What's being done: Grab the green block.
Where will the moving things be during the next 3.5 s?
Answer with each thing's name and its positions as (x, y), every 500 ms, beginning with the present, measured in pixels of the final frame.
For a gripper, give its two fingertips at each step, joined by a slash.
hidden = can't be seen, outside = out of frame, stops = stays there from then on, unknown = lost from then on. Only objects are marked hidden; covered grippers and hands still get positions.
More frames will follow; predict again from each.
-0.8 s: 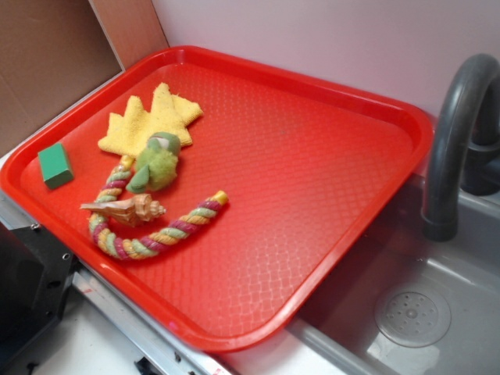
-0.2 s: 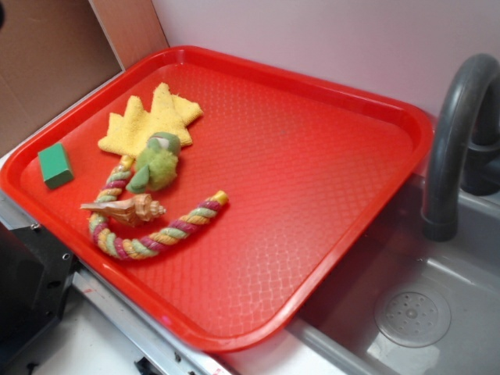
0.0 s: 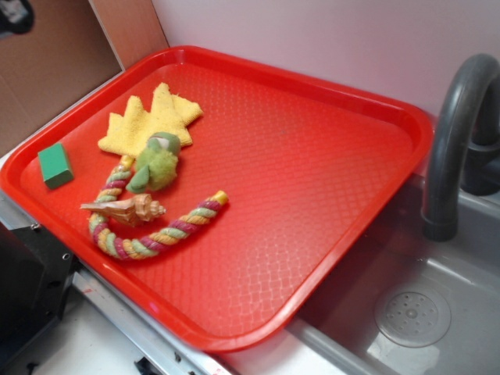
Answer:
green block: (55, 166) (55, 166) (55, 166) (55, 166) (60, 163) (65, 160) (66, 139) (68, 80)
robot's right gripper: outside/(15, 27) (10, 114)/(71, 87) (30, 151)/(84, 124) (26, 164)/(79, 142) (41, 177)/(92, 155) (55, 179)/(95, 162) (53, 167)/(91, 151) (73, 96)/(113, 83)

